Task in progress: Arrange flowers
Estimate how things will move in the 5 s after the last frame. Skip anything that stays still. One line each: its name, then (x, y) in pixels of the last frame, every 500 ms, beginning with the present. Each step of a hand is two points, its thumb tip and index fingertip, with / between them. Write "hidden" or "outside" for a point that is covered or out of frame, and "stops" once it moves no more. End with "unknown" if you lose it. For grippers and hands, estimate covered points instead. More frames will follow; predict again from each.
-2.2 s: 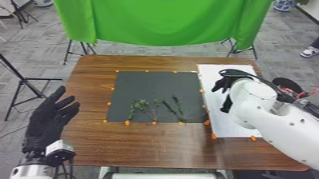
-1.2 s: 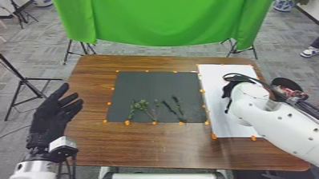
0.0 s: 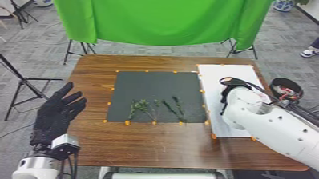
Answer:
left robot hand: (71, 84)/(81, 93) (70, 85)/(80, 94) (69, 85)/(79, 94) (70, 84)/(79, 94) (70, 84)/(80, 94) (70, 85)/(80, 95) (70, 86)/(80, 95) (66, 86)/(76, 96) (62, 86)/(73, 96) (57, 86)/(67, 96) (45, 88)/(56, 98)
right robot hand: (228, 103)/(222, 102) (227, 104)/(222, 102) (223, 103)/(218, 102) (222, 103)/(217, 102) (221, 103)/(216, 101) (223, 102)/(218, 100) (226, 101)/(220, 99) (224, 98)/(218, 96) (222, 94)/(217, 93) (211, 88)/(205, 88) (161, 80)/(155, 79)

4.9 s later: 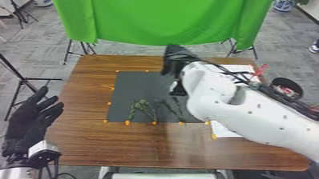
left robot hand: (45, 88)/(56, 98) (41, 88)/(53, 97) (43, 79)/(56, 89) (44, 72)/(57, 82) (44, 69)/(56, 80) (45, 74)/(57, 84) (46, 82)/(58, 92) (48, 89)/(59, 99) (51, 88)/(63, 98) (53, 88)/(64, 97) (55, 87)/(66, 96)
right robot hand: (169, 76)/(163, 74) (127, 100)/(122, 98) (121, 106)/(116, 105) (126, 106)/(122, 105) (127, 106)/(122, 105) (124, 106)/(113, 104) (141, 94)/(121, 91) (179, 81)/(154, 76) (235, 91)/(219, 87) (246, 95)/(234, 93) (246, 97)/(235, 96)

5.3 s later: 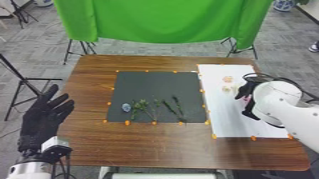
small pink flower: (245, 96) hidden hidden hidden (162, 80) (143, 83) (134, 87) (134, 91) (135, 94) (135, 97) (136, 97)
left robot hand: (56, 86)/(67, 96) (56, 86)/(67, 96) (55, 86)/(67, 96) (45, 88)/(56, 98) (45, 92)/(57, 101) (51, 84)/(63, 94) (55, 78)/(67, 88) (57, 76)/(68, 85) (59, 73)/(70, 83) (55, 76)/(66, 86) (55, 87)/(66, 97)
right robot hand: (246, 99)/(236, 98) (246, 99)/(238, 98) (245, 99)/(239, 98) (225, 91)/(219, 90) (175, 83)/(169, 81) (144, 85)/(138, 84) (135, 89)/(128, 87) (135, 92)/(128, 90) (136, 94)/(128, 92) (134, 95)/(117, 89) (144, 85)/(117, 80)

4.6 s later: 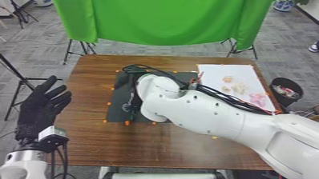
large pink open-petalled flower: (258, 99) hidden hidden hidden (258, 99) (258, 99) hidden hidden hidden (167, 84) hidden
left robot hand: (54, 78)/(65, 87) (55, 89)/(66, 99) (61, 89)/(72, 99) (67, 89)/(77, 99) (73, 89)/(83, 99) (74, 88)/(84, 98) (74, 88)/(84, 97) (65, 86)/(75, 96) (51, 86)/(62, 96) (34, 88)/(47, 98) (32, 86)/(45, 97)
right robot hand: (134, 95)/(114, 88) (146, 83)/(118, 78) (184, 86)/(162, 82) (223, 89)/(206, 87) (261, 93)/(250, 92) (256, 99)/(245, 98) (258, 103)/(251, 103) (257, 100)/(251, 99) (231, 94)/(225, 93) (186, 87)/(180, 85) (162, 89)/(156, 87)

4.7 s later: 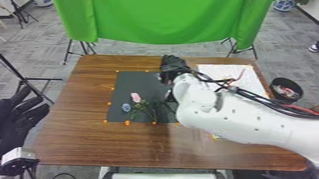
large pink open-petalled flower: (167, 84) hidden hidden hidden hidden hidden hidden (145, 107) stops
left robot hand: (27, 88)/(41, 98) (35, 85)/(48, 95) (42, 82)/(54, 92) (44, 80)/(57, 91) (45, 81)/(57, 91) (45, 84)/(57, 95) (45, 88)/(56, 98) (45, 91)/(57, 101) (49, 90)/(61, 100) (50, 88)/(61, 99) (52, 87)/(63, 97)
right robot hand: (168, 84)/(162, 82) (157, 93)/(151, 91) (146, 102)/(140, 100) (145, 105)/(138, 104) (144, 107)/(135, 106) (154, 97)/(143, 95) (163, 86)/(152, 85) (182, 77)/(170, 76) (227, 77)/(217, 76) (231, 83)/(222, 83) (226, 90)/(218, 90)

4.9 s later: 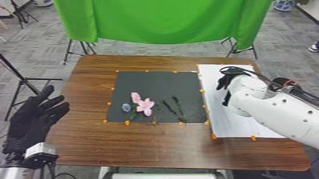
right robot hand: (226, 89)/(217, 89) (229, 92)/(223, 92) (233, 95)/(228, 94) (234, 91)/(229, 89) (231, 93)/(226, 92) (226, 94)/(220, 94) (228, 94)/(223, 94) (220, 81)/(215, 81) (180, 90)/(175, 89) (161, 97)/(156, 95) (157, 102)/(152, 100)

